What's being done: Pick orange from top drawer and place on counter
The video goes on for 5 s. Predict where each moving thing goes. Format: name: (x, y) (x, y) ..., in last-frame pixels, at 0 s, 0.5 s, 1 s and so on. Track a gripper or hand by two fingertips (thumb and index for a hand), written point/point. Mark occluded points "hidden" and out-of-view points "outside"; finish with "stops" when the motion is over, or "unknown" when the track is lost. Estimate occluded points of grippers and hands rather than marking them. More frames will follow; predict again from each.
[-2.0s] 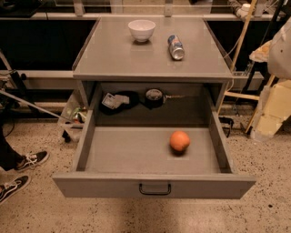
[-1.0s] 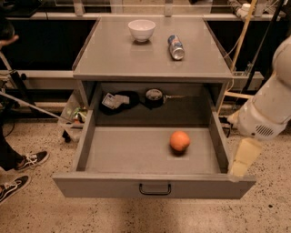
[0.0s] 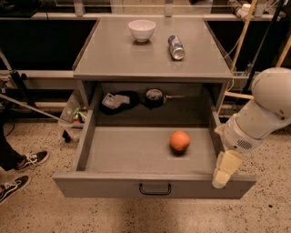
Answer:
robot gripper: (217, 186)/(216, 130) (210, 159)/(206, 101) (203, 132)/(201, 76) (199, 134)/(199, 79) (195, 143)/(205, 94) (189, 142)/(202, 96) (183, 141)/(199, 98) (172, 147)/(186, 109) (168, 149)/(181, 115) (174, 150)/(189, 118) (173, 148)/(185, 121)

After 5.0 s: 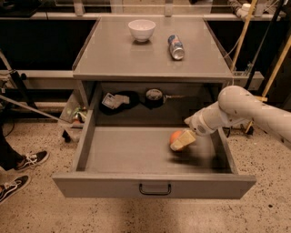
orange: (180, 141) (181, 139) (183, 137) (204, 113) (224, 90) (231, 64) (210, 35) (197, 11) (190, 10) (194, 32) (200, 51)
robot gripper: (173, 148)/(185, 121) (174, 145)/(183, 124) (175, 142)/(181, 127) (195, 118)/(202, 102) (214, 94)/(223, 78) (220, 67)/(229, 52) (199, 36)/(209, 22) (186, 9)/(196, 0) (178, 7)/(187, 0) (184, 30)/(191, 23) (190, 49)/(197, 42)
human hand: outside outside outside outside outside outside outside outside (48, 0)/(61, 0) (43, 14)/(59, 19) (18, 14)/(41, 22)

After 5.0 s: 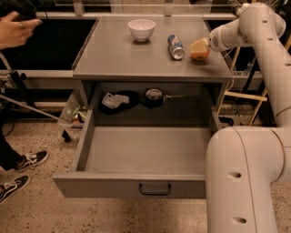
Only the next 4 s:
orange: (200, 51) (200, 51) (200, 51) (200, 47) (203, 44) (205, 41) (205, 41) (204, 43) (202, 43)
robot gripper: (190, 49)/(197, 42) (189, 50)/(197, 42) (189, 51)/(198, 41) (186, 55)/(203, 37) (184, 57)/(207, 34) (183, 60)/(211, 33) (186, 66)/(216, 33) (199, 58)/(232, 20) (221, 44)/(259, 0)
human hand: (18, 14)/(41, 22) (0, 16)/(5, 24) outside outside outside outside outside outside outside

